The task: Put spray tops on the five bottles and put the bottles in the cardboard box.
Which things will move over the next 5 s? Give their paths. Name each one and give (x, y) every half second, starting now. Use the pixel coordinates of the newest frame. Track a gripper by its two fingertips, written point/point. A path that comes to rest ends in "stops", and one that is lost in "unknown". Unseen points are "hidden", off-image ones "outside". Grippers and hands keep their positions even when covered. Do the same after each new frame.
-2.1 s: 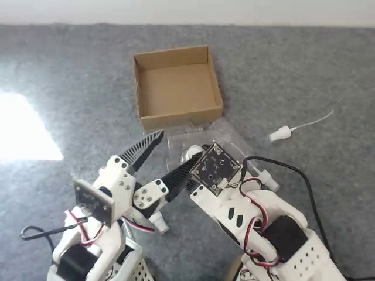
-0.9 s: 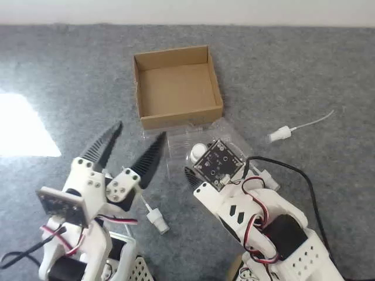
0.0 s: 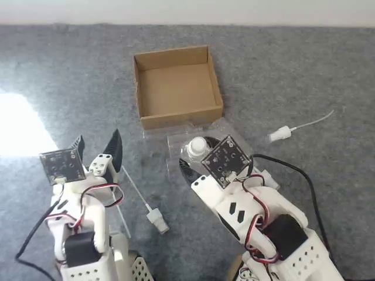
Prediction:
clear bottle with white spray top: (199, 155) (175, 125) (163, 86) (156, 73) (150, 63) (149, 60) (147, 60) (145, 61) (149, 57) stops
right gripper: (179, 158)/(204, 137) (159, 130)/(184, 111) (149, 91)/(172, 74) (142, 78)/(164, 63) (136, 66)/(158, 54) (135, 59)/(158, 50) (133, 59)/(155, 51) (131, 60)/(153, 51) (135, 57)/(156, 50) (134, 59)/(156, 51) (135, 61)/(157, 53)

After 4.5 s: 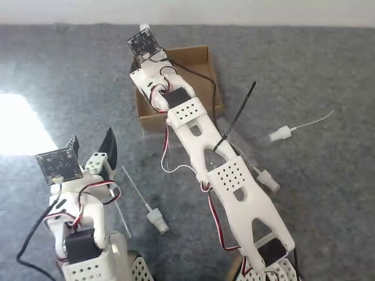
clear plastic bottle: (195, 143) (195, 143) (195, 143) (195, 143) (195, 143) (195, 143) (195, 143) (195, 143) (195, 146) (196, 149) (196, 153)
right gripper: (134, 59)/(156, 51) (135, 61)/(157, 53) (136, 63)/(157, 55) (138, 72)/(164, 61) (138, 81)/(170, 66) (140, 81)/(174, 67) (149, 89)/(184, 75) (169, 119)/(205, 105) (176, 127)/(213, 120) (184, 135)/(221, 134) (191, 143)/(228, 150)

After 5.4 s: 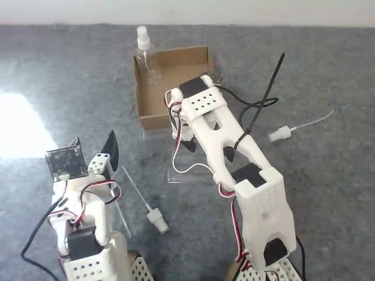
clear plastic bottle: (194, 174) (194, 176) (194, 178) (194, 180) (193, 185) (193, 188) (193, 191) (193, 194) (197, 198) (211, 202) (228, 202)
clear plastic bottle: (199, 159) (199, 160) (200, 163) (200, 165) (200, 169) stops
left gripper: (78, 136)/(112, 130) (78, 136)/(112, 130) (78, 136)/(112, 130) (78, 136)/(112, 130) (78, 136)/(112, 130) (76, 137)/(111, 130) (68, 138)/(103, 129) (60, 139)/(94, 128) stops
right gripper: (194, 152)/(232, 162) (196, 156)/(235, 162) (195, 159)/(230, 165) (192, 161)/(226, 165) (193, 171)/(228, 168) (196, 182)/(232, 174) (187, 192)/(218, 179) (178, 202)/(204, 183) (189, 212)/(215, 192) (211, 220)/(226, 210) (215, 209)/(227, 203)

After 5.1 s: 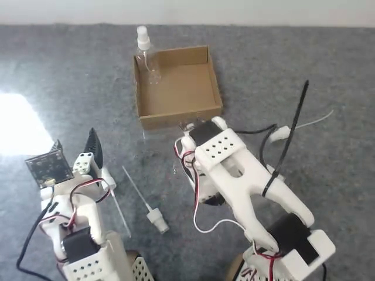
clear plastic bottle: (231, 201) (250, 198) (252, 199) (252, 199) (251, 198) (247, 201) (246, 190) (248, 182) (249, 177) hidden hidden
clear plastic bottle: (200, 169) (200, 169) (200, 169) (200, 169) (200, 169) (200, 169) (200, 169) (195, 170) (190, 171) stops
right gripper: (214, 205)/(227, 200) (226, 184)/(253, 176) (237, 192)/(270, 185) (239, 198)/(276, 190) (236, 201)/(272, 194) (233, 200)/(261, 194) (231, 191)/(263, 184) (231, 191)/(263, 180) (232, 193)/(263, 181) (232, 192)/(259, 181) (223, 185)/(249, 173)

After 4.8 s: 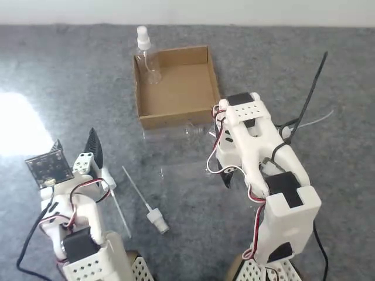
clear plastic bottle: hidden hidden hidden (192, 140) (191, 138) (192, 141) (203, 145) (235, 136) stops
left gripper: (58, 139)/(93, 128) (58, 139)/(93, 128) (58, 139)/(93, 128) (58, 139)/(93, 128) (58, 139)/(93, 128) (57, 137)/(92, 126) (54, 135)/(90, 124) (47, 134)/(88, 127) (52, 141)/(94, 138) (64, 152)/(108, 150) (76, 163)/(122, 161)
right gripper: (229, 188)/(255, 178) (215, 179)/(240, 166) (201, 169)/(225, 155) (187, 158)/(211, 143) (178, 150)/(205, 133) (178, 151)/(205, 135) (188, 151)/(217, 139) (216, 133)/(252, 129) stops

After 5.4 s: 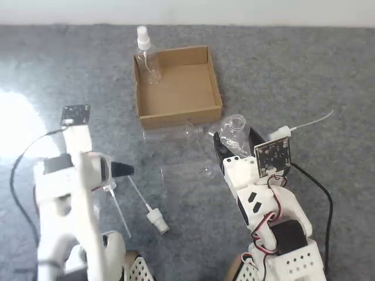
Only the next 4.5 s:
clear plastic bottle: (234, 136) (234, 136) (234, 136) (231, 137) (227, 138) (216, 141) (208, 145) (199, 154) (189, 163) (181, 176)
white spray top with tube: (113, 196) (113, 196) (113, 196) (107, 191) (99, 185) (88, 164) (86, 155) (89, 141) (93, 127) (102, 126)
white spray top with tube: (149, 207) (148, 207) (147, 207) (144, 209) (142, 212) stops
left gripper: (85, 171)/(134, 170) (90, 173)/(130, 172) (96, 174)/(126, 175) (94, 170)/(115, 169) (90, 163)/(104, 162) (77, 139)/(91, 138) (71, 122)/(87, 119) (70, 111)/(87, 107) (68, 100)/(86, 96) (75, 102)/(94, 99)
right gripper: (216, 132)/(250, 127) (216, 132)/(250, 127) (216, 132)/(250, 127) (213, 134)/(247, 128) (209, 135)/(243, 128) (198, 140)/(231, 132) (190, 145)/(223, 135) (182, 156)/(211, 142) (173, 168)/(200, 149) (166, 182)/(188, 160)

